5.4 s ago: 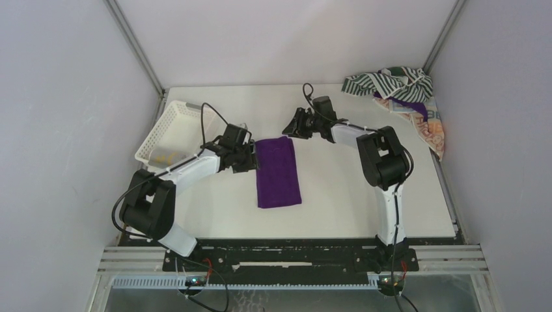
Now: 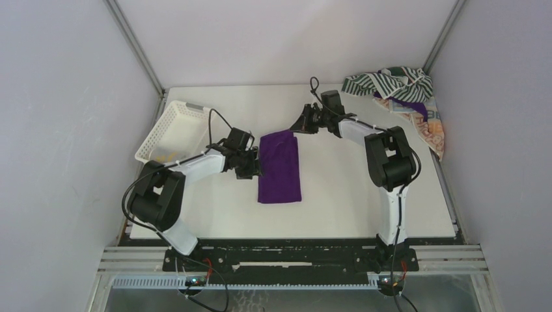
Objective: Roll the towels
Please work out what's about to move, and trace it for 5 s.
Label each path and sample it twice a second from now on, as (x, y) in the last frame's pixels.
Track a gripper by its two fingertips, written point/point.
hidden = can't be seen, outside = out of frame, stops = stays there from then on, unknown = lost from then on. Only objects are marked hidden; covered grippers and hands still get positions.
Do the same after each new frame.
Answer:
robot's left gripper: (253, 177)/(263, 175) (252, 160)/(260, 157) (263, 144)/(269, 143) (262, 147)/(269, 146) (263, 148)/(269, 146) (262, 148)/(269, 146) (262, 148)/(269, 146) (263, 148)/(269, 146) (254, 146)/(263, 144) (248, 198)/(259, 194) (258, 195)/(265, 193)
robot's right gripper: (291, 129)/(291, 129) (298, 138)/(298, 138) (299, 140)/(304, 142) (302, 186)/(307, 188) (298, 192)/(302, 194) (295, 193)/(298, 194) (298, 199)/(298, 199) (300, 204)/(303, 205) (295, 190)/(303, 189) (293, 201)/(301, 197) (287, 201)/(294, 196)

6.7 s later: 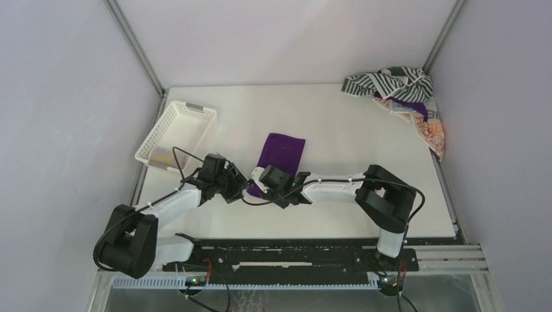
robot's left gripper: (243, 195)/(253, 186) (240, 193)/(250, 183) (238, 198)/(249, 186) (243, 192)/(247, 188) (242, 194)/(242, 194) (242, 192)/(242, 192) (242, 193)/(242, 192) (243, 191)/(243, 191) (243, 191)/(243, 191) (242, 190)/(242, 190) (242, 186)/(244, 185)
robot's right gripper: (278, 202)/(279, 199) (271, 206)/(271, 205) (269, 204)/(269, 204) (268, 206)/(268, 206) (266, 205)/(268, 204) (257, 209)/(264, 200) (262, 216)/(266, 208) (264, 211)/(269, 204) (265, 213)/(269, 204) (268, 205)/(268, 204) (271, 202)/(271, 202)

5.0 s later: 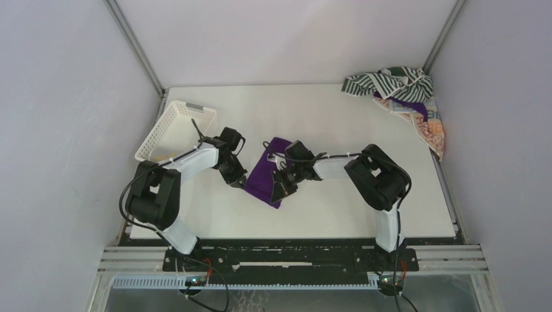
robot's left gripper: (242, 187)/(244, 186) (234, 180)/(246, 173) (237, 197)/(246, 186) (247, 194)/(253, 188) (244, 192)/(248, 186) (245, 197)/(250, 191) (248, 196)/(253, 189) (249, 196)/(254, 189) (251, 192)/(258, 184) (256, 190)/(260, 185) (256, 191)/(260, 187)

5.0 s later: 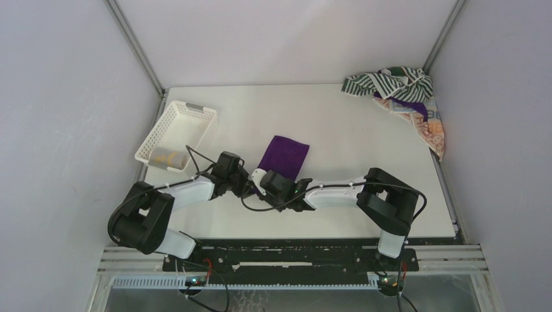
robot's left gripper: (256, 191)/(260, 187) (243, 189)/(252, 179) (241, 197)/(250, 187) (247, 194)/(254, 185) (251, 191)/(255, 185) (254, 189)/(258, 183) (255, 189)/(259, 183) (255, 189)/(260, 183) (251, 193)/(259, 183) (243, 189)/(252, 178) (253, 189)/(262, 178)
robot's right gripper: (273, 203)/(275, 199) (271, 198)/(272, 198) (272, 198)/(272, 198) (271, 199)/(271, 199) (271, 199)/(271, 199) (269, 193)/(274, 191) (264, 205)/(270, 194) (272, 200)/(275, 192) (273, 194)/(274, 193) stops

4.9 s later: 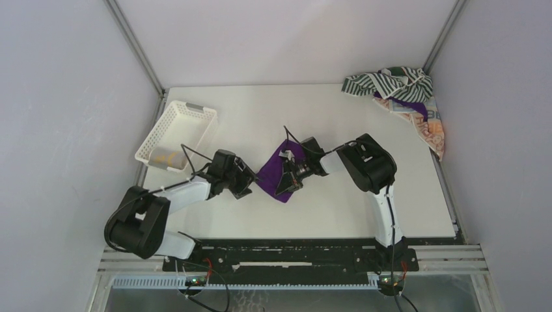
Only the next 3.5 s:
robot's left gripper: (251, 190)/(261, 179) (258, 184)/(262, 181) (256, 186)/(257, 185) (252, 190)/(253, 190) (252, 190)/(253, 190) (246, 189)/(255, 183) (241, 179)/(253, 168) (252, 184)/(263, 175)
robot's right gripper: (275, 195)/(275, 195) (274, 195)/(275, 196) (269, 198)/(277, 193) (265, 205)/(272, 193) (263, 209)/(267, 200) (268, 201)/(268, 201) (272, 197)/(272, 197) (272, 196)/(273, 196)

